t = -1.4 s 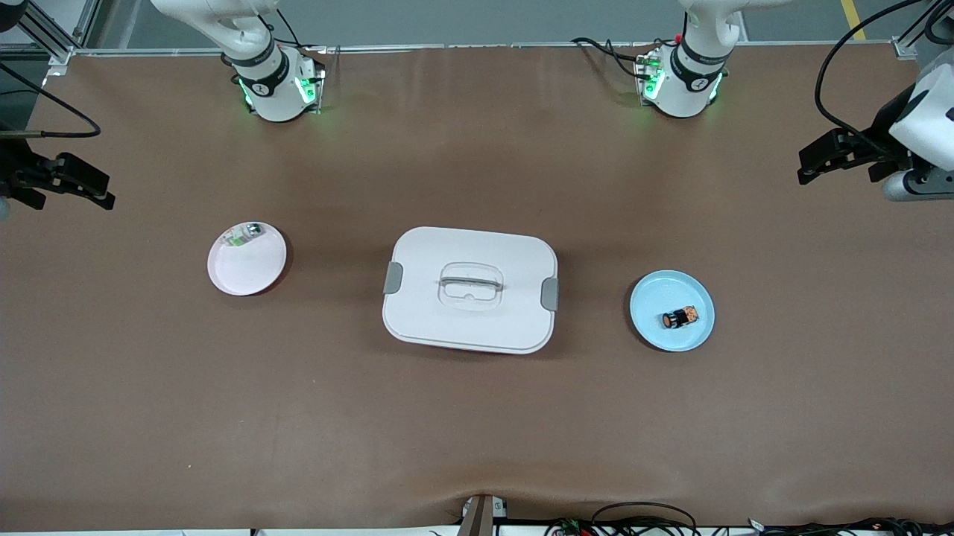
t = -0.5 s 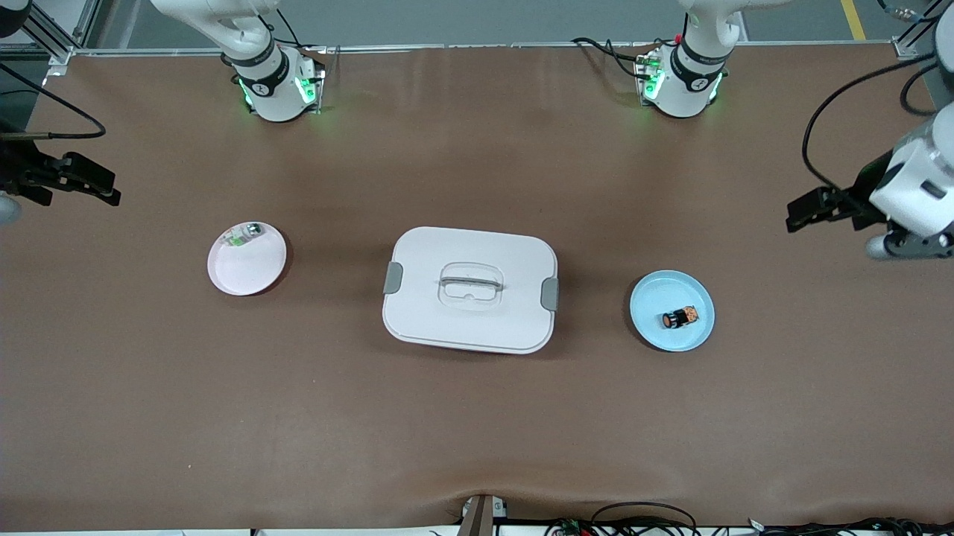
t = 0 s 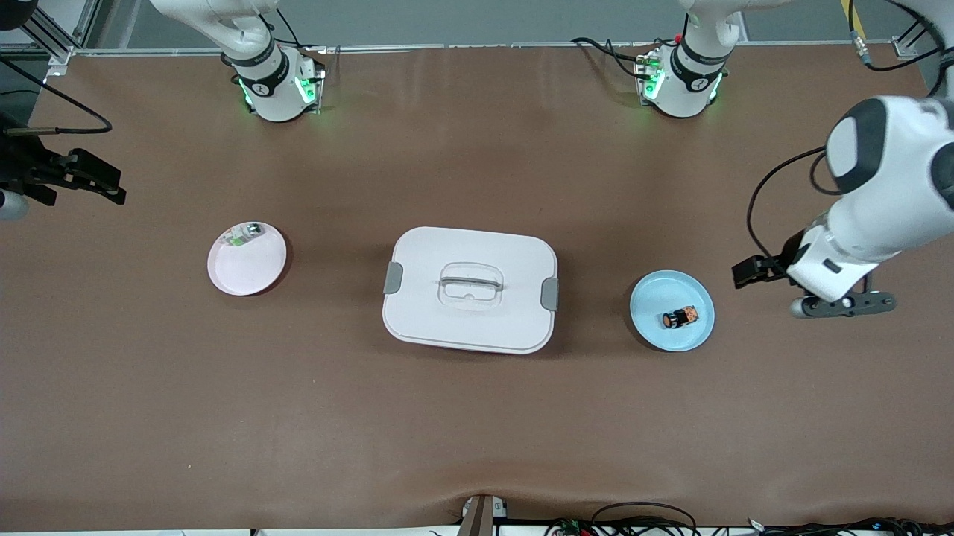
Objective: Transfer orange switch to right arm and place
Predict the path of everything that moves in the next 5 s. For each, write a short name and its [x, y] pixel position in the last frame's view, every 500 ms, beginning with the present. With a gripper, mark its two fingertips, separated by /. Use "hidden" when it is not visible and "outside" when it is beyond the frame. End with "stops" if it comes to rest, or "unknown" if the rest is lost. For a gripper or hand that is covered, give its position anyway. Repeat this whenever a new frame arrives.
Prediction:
orange and black switch: [680, 317] [680, 317] [680, 317] [680, 317] [680, 317] [680, 317] [687, 319] [682, 306] [622, 268] [553, 224] [502, 188]
robot's left gripper: [739, 284]/[789, 280] [707, 296]/[750, 288] [683, 312]/[722, 303] [671, 321]/[707, 311] [666, 321]/[702, 311] [665, 319]/[695, 311] [675, 325]/[702, 317] [673, 310]/[702, 298] [611, 284]/[635, 262] [530, 239]/[549, 210] [480, 209]/[496, 175]
robot's right gripper: [57, 200]/[121, 199] [49, 202]/[114, 202] [49, 202]/[113, 202] [47, 202]/[112, 202] [47, 202]/[112, 202] [48, 202]/[112, 202] [49, 202]/[113, 202] [93, 191]/[147, 190] [163, 181]/[209, 178] [247, 175]/[287, 170] [310, 166]/[344, 166]

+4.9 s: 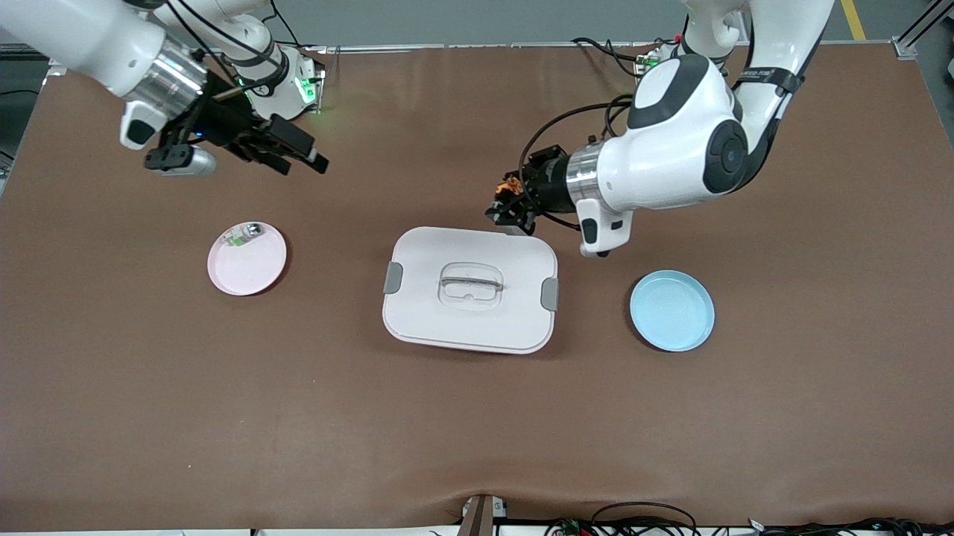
orange and black switch: [505, 189] [490, 185] [474, 181] [459, 177] [456, 178] [455, 178] [455, 179] [448, 189] [414, 200] [347, 209] [251, 219]
robot's left gripper: [490, 214]/[507, 180] [460, 210]/[473, 173] [447, 210]/[459, 173] [444, 208]/[456, 171] [441, 210]/[453, 172] [440, 210]/[452, 172] [440, 212]/[453, 171] [453, 228]/[466, 175] [521, 269]/[532, 217] [607, 287]/[633, 249] [746, 314]/[785, 286]
robot's right gripper: [290, 170]/[325, 169] [363, 156]/[397, 158] [399, 171]/[435, 176] [415, 174]/[453, 178] [435, 183]/[475, 187] [450, 189]/[471, 191] [453, 189]/[469, 191] [449, 192]/[463, 193] [417, 190]/[434, 191] [332, 196]/[350, 192] [232, 214]/[250, 203]

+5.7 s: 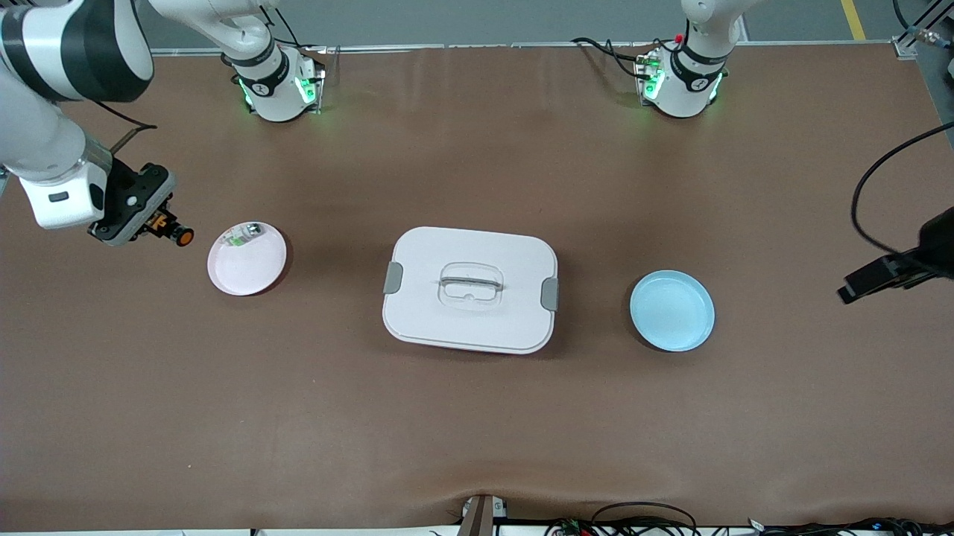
orange and black switch: [174, 232] [191, 246] [208, 260] [223, 272] [236, 268] [246, 260] stops
robot's left gripper: [845, 297]/[900, 283] [881, 240]/[949, 227] [845, 215]/[911, 205] [828, 199]/[894, 191] [822, 196]/[887, 189] [804, 188]/[870, 186] [798, 182]/[863, 184] stops
robot's right gripper: [158, 233]/[170, 219] [172, 255]/[181, 242] [197, 264]/[204, 251] [208, 278]/[215, 265] [223, 272]/[228, 260] [233, 264]/[238, 252] [238, 263]/[244, 251] [236, 270]/[249, 243] [218, 265]/[240, 231] [173, 250]/[211, 228] [152, 246]/[195, 242]

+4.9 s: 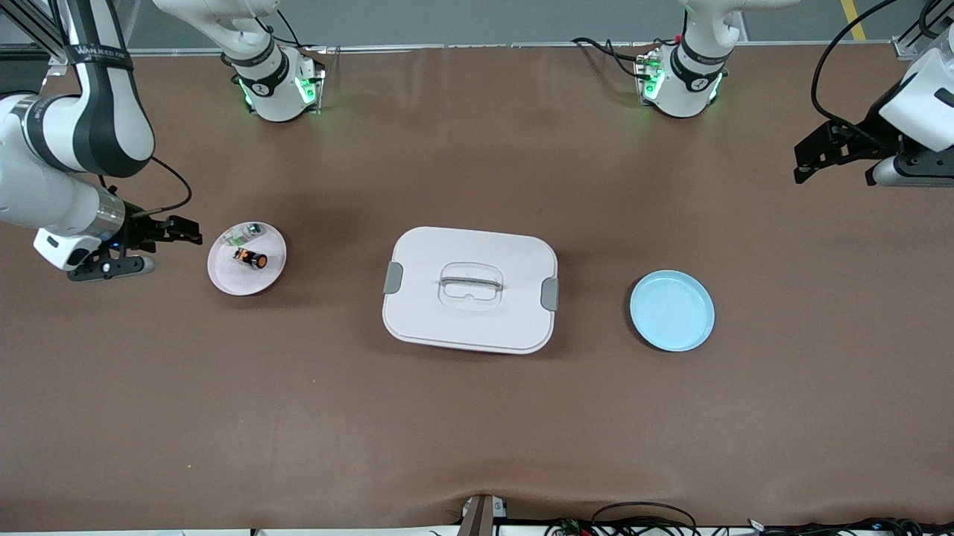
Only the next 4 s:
robot's left gripper: [799, 178]/[865, 180] [804, 176]/[870, 177] [808, 172]/[875, 174] [808, 172]/[875, 173] [813, 173]/[880, 173] [813, 173]/[880, 173] [814, 172]/[881, 173] [816, 172]/[884, 172] [820, 171]/[889, 171]
robot's right gripper: [155, 247]/[198, 240] [130, 246]/[177, 244] [89, 246]/[140, 246] [55, 220]/[112, 219] [21, 176]/[84, 176] [20, 153]/[82, 158] [16, 146]/[78, 151] [9, 143]/[71, 149] [1, 141]/[65, 147]

